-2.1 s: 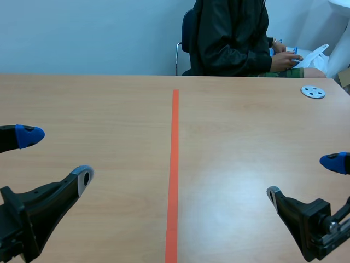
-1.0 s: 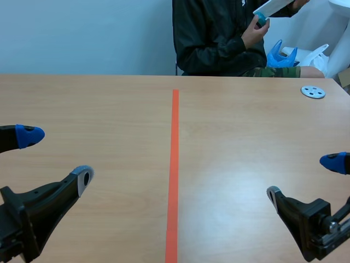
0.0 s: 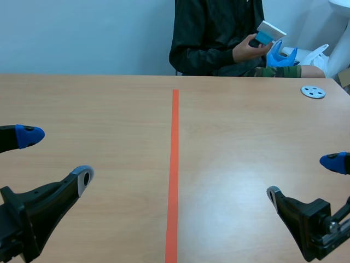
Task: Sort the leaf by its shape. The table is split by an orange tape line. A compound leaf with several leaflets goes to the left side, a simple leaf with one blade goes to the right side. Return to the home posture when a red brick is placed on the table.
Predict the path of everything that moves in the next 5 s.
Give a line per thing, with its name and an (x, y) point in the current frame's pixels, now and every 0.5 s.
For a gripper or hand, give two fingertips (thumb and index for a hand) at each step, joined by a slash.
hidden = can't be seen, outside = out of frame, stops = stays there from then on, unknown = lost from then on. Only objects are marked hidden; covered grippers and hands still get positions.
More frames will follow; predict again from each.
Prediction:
large white lobed-leaf card on blue brick: (270, 32) (240, 32) (192, 105) (176, 150) (177, 160) (177, 160) (177, 160) (177, 160) (177, 160) (177, 160) (175, 162)
hand on the left: (256, 35)/(272, 43) (236, 39)/(249, 52) (193, 112)/(178, 121) (179, 150)/(151, 158) (223, 96)/(206, 109) (260, 53)/(256, 67) (274, 49)/(279, 59) (280, 48)/(288, 55) stops
hand on the right: outside outside (287, 54)/(285, 58) (288, 56)/(286, 61) (284, 60)/(281, 68) (279, 60)/(274, 68) (276, 58)/(267, 64) (275, 56)/(265, 62) stops
robot's right gripper: (274, 189)/(324, 162) (274, 189)/(324, 162) (274, 189)/(324, 162) (274, 189)/(324, 162) (274, 189)/(324, 162) (276, 194)/(324, 166) (270, 180)/(318, 152) (227, 168)/(264, 142) (179, 179)/(210, 151) (160, 178)/(184, 154) (168, 170)/(177, 161)

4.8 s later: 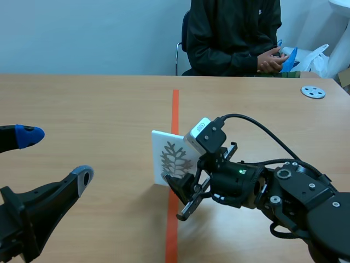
large white lobed-leaf card on blue brick: (176, 161) (173, 165) (199, 142) (279, 109) (330, 103) (343, 109) (332, 122) (326, 130) stops
hand on the left: (280, 48)/(288, 55) (280, 48)/(288, 55) (280, 48)/(288, 56) (280, 48)/(288, 56) (280, 48)/(288, 56) (281, 49)/(288, 56) (281, 49)/(288, 56) (281, 50)/(288, 58) (281, 52)/(288, 61) (283, 53)/(289, 61) (285, 54)/(290, 62)
hand on the right: (275, 56)/(265, 62) (275, 56)/(265, 62) (275, 56)/(265, 62) (275, 56)/(265, 62) (275, 56)/(265, 62) (275, 56)/(265, 62) (275, 56)/(265, 62) (281, 61)/(277, 65) (290, 69)/(296, 70) outside outside
robot's right gripper: (165, 174)/(180, 158) (172, 167)/(174, 165) (190, 150)/(192, 148) (275, 106)/(277, 105) (327, 110)/(329, 109) (348, 106)/outside (333, 122)/(335, 123) (324, 129)/(331, 130) (312, 107)/(349, 113) (314, 74)/outside (280, 101)/(329, 85)

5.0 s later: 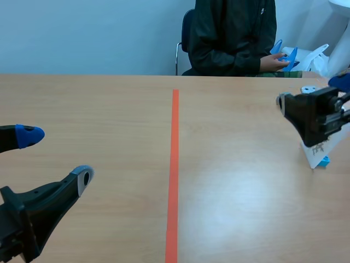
white fern-leaf card on red brick: hidden hidden (277, 32) (227, 73) (195, 112) (186, 147) (178, 181) (176, 188) stops
hand on the left: (285, 54)/(290, 62) (276, 45)/(282, 51) (267, 36)/(275, 40) (220, 77)/(226, 90) (193, 108)/(193, 126) (194, 125)/(185, 141) (196, 141)/(176, 155) (265, 67)/(273, 68) (282, 50)/(292, 57) (282, 51)/(290, 60) (282, 52)/(290, 61)
hand on the right: outside outside (291, 21)/(288, 30) (282, 49)/(286, 56) (276, 67)/(285, 72) (277, 67)/(285, 72) (277, 68)/(284, 73) (278, 50)/(282, 55) (279, 53)/(277, 63) (279, 55)/(275, 66) (279, 56)/(275, 67)
robot's right gripper: (280, 101)/(329, 85) (258, 158)/(306, 141) (258, 156)/(306, 139) (258, 156)/(306, 139) (258, 156)/(306, 139) (251, 160)/(298, 142) (243, 162)/(291, 140) (215, 173)/(258, 146) (186, 192)/(222, 157) (166, 201)/(195, 173) (165, 203)/(181, 185)

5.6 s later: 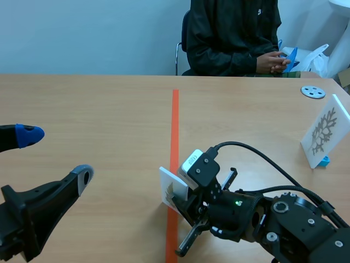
white fern-leaf card on red brick: (174, 191) (229, 164) (284, 137) (309, 139) (314, 156) (315, 161) stops
hand on the left: (282, 53)/(290, 61) (282, 53)/(290, 61) (282, 53)/(290, 61) (282, 53)/(290, 61) (282, 53)/(289, 61) (282, 55)/(286, 60) (285, 55)/(288, 61) (285, 56)/(288, 62) (280, 51)/(285, 56) (273, 45)/(281, 48) (267, 40)/(277, 42)
hand on the right: (279, 56)/(275, 67) (279, 57)/(275, 67) (279, 57)/(275, 67) (279, 57)/(275, 67) (283, 59)/(280, 68) (299, 68)/(304, 70) outside outside outside outside (283, 61)/(287, 66)
robot's right gripper: (173, 196)/(175, 194) (198, 152)/(201, 150) (277, 135)/(280, 134) (308, 153)/(310, 153) (312, 161)/(315, 161) (313, 163)/(317, 163) (304, 162)/(325, 163) (293, 133)/(341, 131) (283, 101)/(334, 96) (250, 117)/(298, 102) (215, 145)/(258, 116)

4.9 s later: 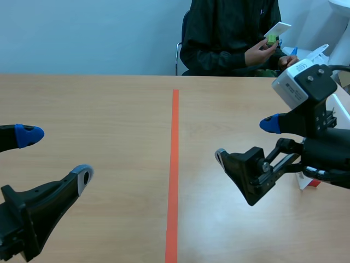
white maple-leaf card on green brick: (276, 32) (274, 32) (247, 74) (212, 127) (178, 181) (171, 191) stops
hand on the left: (267, 39)/(278, 42) (265, 40)/(276, 43) (245, 80)/(244, 81) (220, 130)/(205, 128) (195, 180)/(166, 176) (236, 93)/(227, 101) (265, 55)/(267, 65) (274, 49)/(280, 59) stops
hand on the right: (283, 61)/(288, 65) (280, 61)/(284, 67) (279, 64)/(284, 69) (279, 67)/(285, 70) (279, 71)/(286, 72) (275, 71)/(283, 72) (276, 59)/(272, 62) (275, 54)/(266, 58) stops
robot's left gripper: (43, 137)/(87, 167) (43, 137)/(87, 167) (43, 137)/(87, 167) (43, 137)/(87, 167) (44, 141)/(87, 170) (54, 145)/(94, 179) (79, 165)/(113, 196) (116, 177)/(144, 209) (148, 179)/(174, 211) (169, 179)/(192, 208) (175, 187)/(181, 193)
robot's right gripper: (219, 151)/(261, 125) (205, 165)/(251, 135) (205, 162)/(252, 133) (205, 163)/(252, 133) (205, 163)/(252, 133) (205, 159)/(252, 130) (220, 150)/(267, 123) (237, 141)/(286, 115) (245, 137)/(295, 111) (250, 134)/(299, 109) (250, 134)/(299, 109)

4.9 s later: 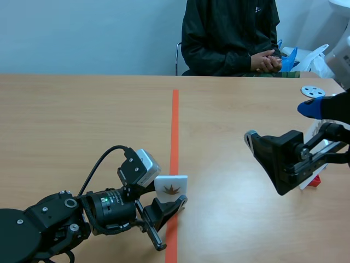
white maple-leaf card on green brick: (171, 191) (172, 191) (106, 124) (54, 130) (11, 136) (12, 146) (26, 151) stops
small white card on blue brick: hidden hidden hidden hidden hidden hidden hidden hidden (301, 50) (286, 45) (277, 43)
hand on the left: (274, 50)/(281, 60) (274, 51)/(281, 60) (274, 51)/(281, 60) (275, 52)/(281, 60) (275, 52)/(281, 60) (276, 54)/(281, 61) (276, 53)/(281, 60) (277, 54)/(282, 61) (278, 54)/(282, 61) (272, 50)/(279, 54) (269, 48)/(278, 50)
hand on the right: (274, 56)/(265, 59) (274, 56)/(265, 59) (274, 56)/(265, 59) (284, 63)/(284, 66) (291, 70)/(297, 72) (288, 73)/(293, 74) (291, 73)/(296, 74) outside (305, 45)/(312, 47) (300, 49)/(304, 48) (296, 51)/(300, 48)
robot's left gripper: (175, 187)/(183, 197) (177, 189)/(177, 189) (113, 123)/(114, 123) (35, 105)/(35, 105) (11, 135)/(11, 135) (17, 146)/(17, 146) (18, 150)/(35, 147) outside/(40, 116) (49, 114)/(86, 133) (71, 136)/(110, 157) (76, 136)/(115, 155)

